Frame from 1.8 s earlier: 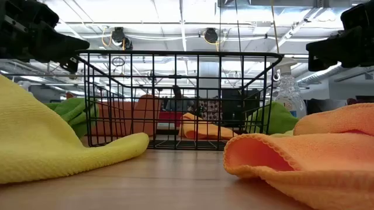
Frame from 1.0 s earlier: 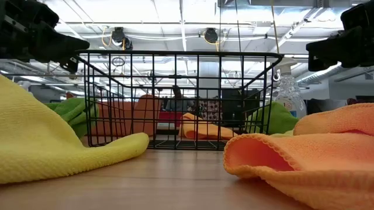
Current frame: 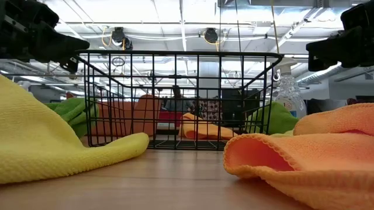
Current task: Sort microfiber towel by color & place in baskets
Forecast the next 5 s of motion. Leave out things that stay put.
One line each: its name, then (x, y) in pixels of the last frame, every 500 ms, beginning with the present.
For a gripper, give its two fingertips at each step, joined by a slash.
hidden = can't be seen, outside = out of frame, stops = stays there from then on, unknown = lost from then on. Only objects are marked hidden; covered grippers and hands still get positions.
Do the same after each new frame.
robot's left gripper: (87, 47)/(86, 47) (87, 47)/(86, 47) (87, 47)/(86, 47) (87, 47)/(86, 47) (87, 47)/(86, 47) (87, 47)/(86, 47) (87, 47)/(86, 47) (87, 47)/(86, 47) (89, 29)/(88, 29) outside outside
robot's right gripper: (307, 47)/(307, 47) (307, 47)/(307, 47) (307, 47)/(307, 47) (307, 44)/(307, 44) (308, 44)/(308, 44) (305, 7)/(305, 7) outside outside outside (261, 2)/(261, 2) (262, 38)/(262, 38)

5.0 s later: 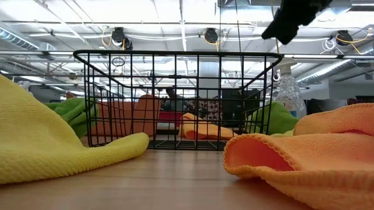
light green microfiber towel: (272, 120) (272, 120) (272, 120) (272, 120) (272, 120) (272, 120) (272, 120) (271, 119) (269, 104) (269, 79) (269, 54)
robot's left gripper: outside (135, 9)/(131, 3) (138, 20)/(135, 14) (139, 17)/(137, 11) (142, 25)/(140, 20) (143, 25)/(140, 20) (144, 22)/(142, 16) (145, 20)/(142, 15) (145, 20)/(142, 14) (158, 18)/(156, 13) (187, 0)/outside
robot's right gripper: (262, 38)/(262, 38) (268, 52)/(268, 52) (288, 78)/(288, 78) (283, 80)/(284, 80) (278, 102)/(283, 94) (274, 116)/(282, 109) (277, 126)/(281, 124) (277, 128)/(278, 128) (264, 104)/(264, 104) (264, 61)/(264, 61) (265, 28)/(265, 29)

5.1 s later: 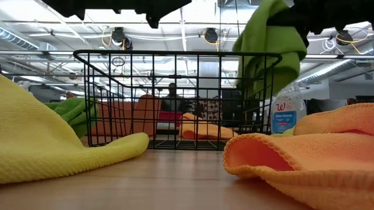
light green microfiber towel: (269, 49) (259, 34) (249, 20) (258, 17) (259, 29) (261, 28) (254, 25) (255, 23) (258, 23) stops
robot's left gripper: outside outside outside (212, 8)/(229, 5) outside outside (212, 2)/outside outside outside outside outside
robot's right gripper: (265, 23)/(265, 23) outside outside outside outside outside outside outside outside outside outside

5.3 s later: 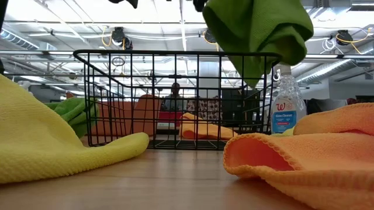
light green microfiber towel: (258, 27) (276, 28) (271, 24) (271, 16) (268, 13) (265, 13) (263, 13) (265, 12) (272, 10) (231, 20) (190, 31)
robot's left gripper: outside (224, 10)/(229, 2) outside outside outside (214, 15)/(219, 9) outside outside outside outside (205, 0)/(205, 0)
robot's right gripper: outside outside outside outside outside outside outside outside outside outside (275, 8)/(267, 20)

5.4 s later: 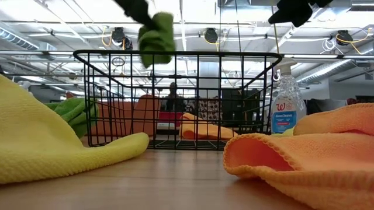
light green microfiber towel: (157, 40) (143, 70) (132, 97) (130, 107) (130, 113) hidden hidden hidden hidden hidden hidden
robot's left gripper: (156, 30)/(156, 30) (134, 70)/(134, 70) (134, 93)/(134, 93) (135, 104)/(135, 105) (137, 111)/(137, 111) (130, 109)/(129, 111) (128, 80)/(129, 80) (114, 56)/(112, 52) (82, 77)/(76, 72) (45, 104)/(36, 102) (35, 133)/(23, 136)
robot's right gripper: (277, 7)/(269, 21) (280, 2)/(270, 17) (278, 9)/(268, 23) (278, 9)/(268, 23) (279, 10)/(269, 24) (280, 13)/(270, 26) (280, 13)/(270, 26) (282, 12)/(271, 25) (292, 11)/(277, 26) (291, 14)/(276, 28) (287, 5)/(272, 22)

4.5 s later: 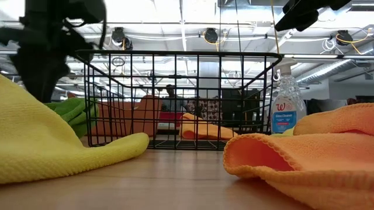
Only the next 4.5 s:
darker green microfiber towel: (69, 118) (68, 119) (71, 121) (69, 96) (109, 47) (125, 27) (134, 16) (140, 6) (148, 15) (155, 13)
robot's left gripper: (45, 104)/(36, 102) (35, 133)/(23, 136) (37, 143)/(34, 144) (73, 88)/(73, 88) (116, 23)/(116, 23) (141, 11)/(141, 11) outside outside outside outside
robot's right gripper: (291, 14)/(276, 28) (287, 5)/(272, 22) (280, 9)/(267, 25) (270, 5)/(258, 22) outside outside (161, 2)/(174, 3) outside (149, 0)/(150, 1) outside

